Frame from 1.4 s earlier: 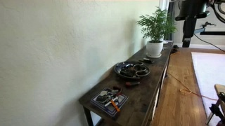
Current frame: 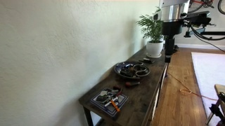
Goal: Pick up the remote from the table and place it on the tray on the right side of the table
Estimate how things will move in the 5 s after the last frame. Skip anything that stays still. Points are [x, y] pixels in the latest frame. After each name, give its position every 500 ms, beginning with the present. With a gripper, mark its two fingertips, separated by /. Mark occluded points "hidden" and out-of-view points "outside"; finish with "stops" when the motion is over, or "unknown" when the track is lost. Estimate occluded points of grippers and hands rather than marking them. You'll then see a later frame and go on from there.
gripper: [168, 55]/[168, 62] [155, 63]/[155, 71] [153, 63]/[153, 71] [150, 66]/[150, 74] [138, 71]/[138, 79] [131, 76]/[131, 84] [126, 81]/[128, 90] [125, 83]/[128, 91] [126, 82]/[129, 91] [128, 82]/[132, 90] [131, 84]/[135, 92]

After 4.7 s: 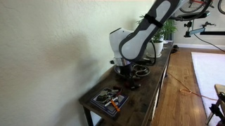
small red and black remote: [133, 86] [133, 87] [133, 88] [131, 85] [129, 70] [131, 62] [128, 64] [126, 67] [125, 69] stops
gripper: [129, 82]/[133, 90] [132, 85]/[135, 92] [132, 87]/[134, 91] [130, 84]/[131, 88] [129, 69]/[130, 73] [131, 62]/[131, 65] [129, 63]/[129, 66] [126, 66]/[126, 69] [126, 66]/[126, 70] [125, 61]/[125, 67] [130, 58]/[130, 65]

